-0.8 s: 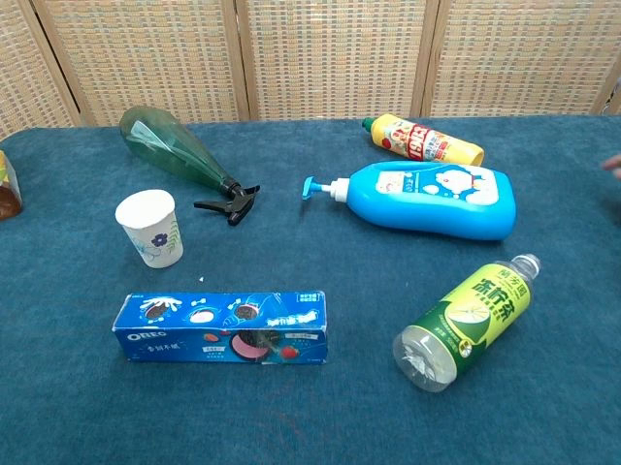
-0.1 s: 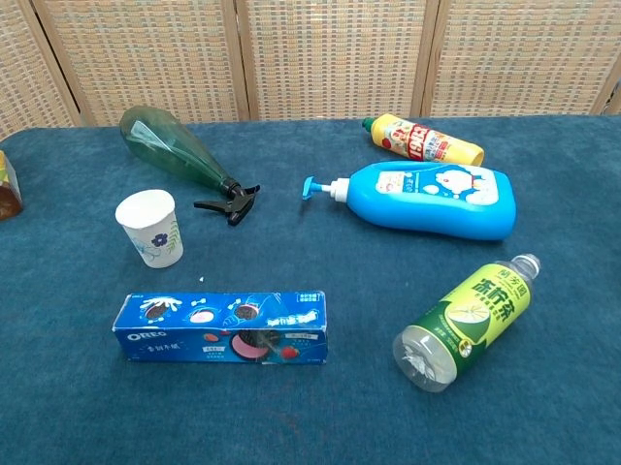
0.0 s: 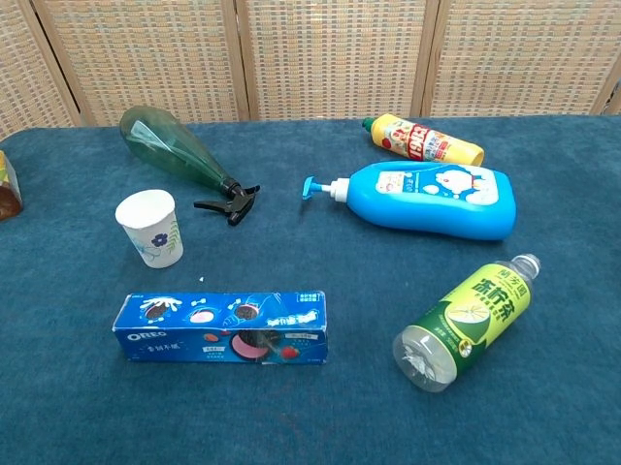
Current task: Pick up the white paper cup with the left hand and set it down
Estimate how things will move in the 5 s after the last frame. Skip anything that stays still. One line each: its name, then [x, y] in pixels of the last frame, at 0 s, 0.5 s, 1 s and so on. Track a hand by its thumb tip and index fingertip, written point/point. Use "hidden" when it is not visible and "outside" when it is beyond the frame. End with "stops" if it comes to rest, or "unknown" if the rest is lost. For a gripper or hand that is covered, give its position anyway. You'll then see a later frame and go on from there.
white floral paper cup: [149, 228] [149, 228] [149, 228] [149, 228] [148, 229] [144, 221] [154, 218] [132, 242] [125, 243] [122, 249] [120, 256]
left robot hand: outside outside outside [131, 235]/[166, 166] [147, 245]/[174, 200] [146, 234]/[166, 200] [154, 227]/[164, 194] [124, 252]/[137, 218] [114, 241]/[130, 184] [122, 254]/[143, 203] [123, 265]/[154, 229]

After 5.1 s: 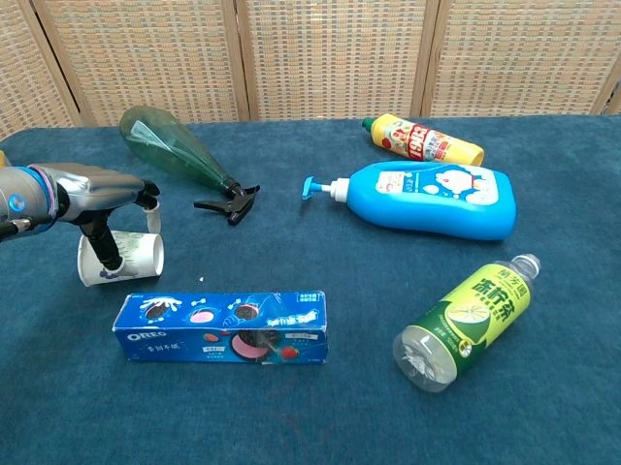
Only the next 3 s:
white floral paper cup: [119, 257] [116, 251] [139, 226] [155, 232] [160, 245] [133, 251] [126, 252]
left robot hand: [122, 265]/[155, 233] [131, 264]/[152, 236] [154, 232]/[171, 201] [165, 230]/[174, 197] [157, 244]/[161, 206] [118, 258]/[124, 188] [52, 238]/[58, 146]

